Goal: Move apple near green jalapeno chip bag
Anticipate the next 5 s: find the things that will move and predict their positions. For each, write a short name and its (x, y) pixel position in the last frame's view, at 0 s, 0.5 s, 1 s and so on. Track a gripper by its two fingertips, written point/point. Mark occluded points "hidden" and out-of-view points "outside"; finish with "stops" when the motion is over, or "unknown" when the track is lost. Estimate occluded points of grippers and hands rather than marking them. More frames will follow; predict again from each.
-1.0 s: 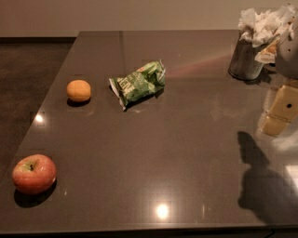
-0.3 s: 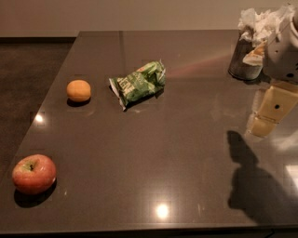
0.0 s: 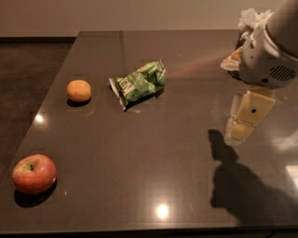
red apple: (34, 174) (34, 174) (34, 174) (34, 174) (34, 174) (34, 174) (34, 174) (34, 174) (34, 174) (39, 170) (53, 157)
robot gripper: (232, 143)/(223, 66) (197, 155)/(186, 77) (162, 172)/(149, 91) (128, 188)/(114, 102) (99, 200)/(86, 112) (76, 207)/(66, 122) (63, 210)/(56, 128) (51, 212)/(47, 136) (41, 209)/(40, 144) (42, 195)/(44, 155) (55, 178)/(56, 145)

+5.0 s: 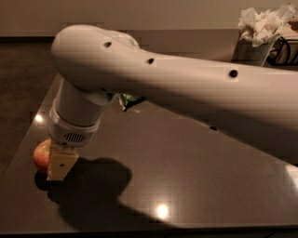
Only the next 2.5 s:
red apple: (53, 157) (86, 131) (117, 112) (137, 105) (147, 103) (150, 100)
robot gripper: (55, 178)/(56, 145) (87, 152)/(88, 121) (117, 132)/(118, 102) (135, 124)/(137, 96) (144, 120)/(147, 94) (146, 118)/(149, 92)

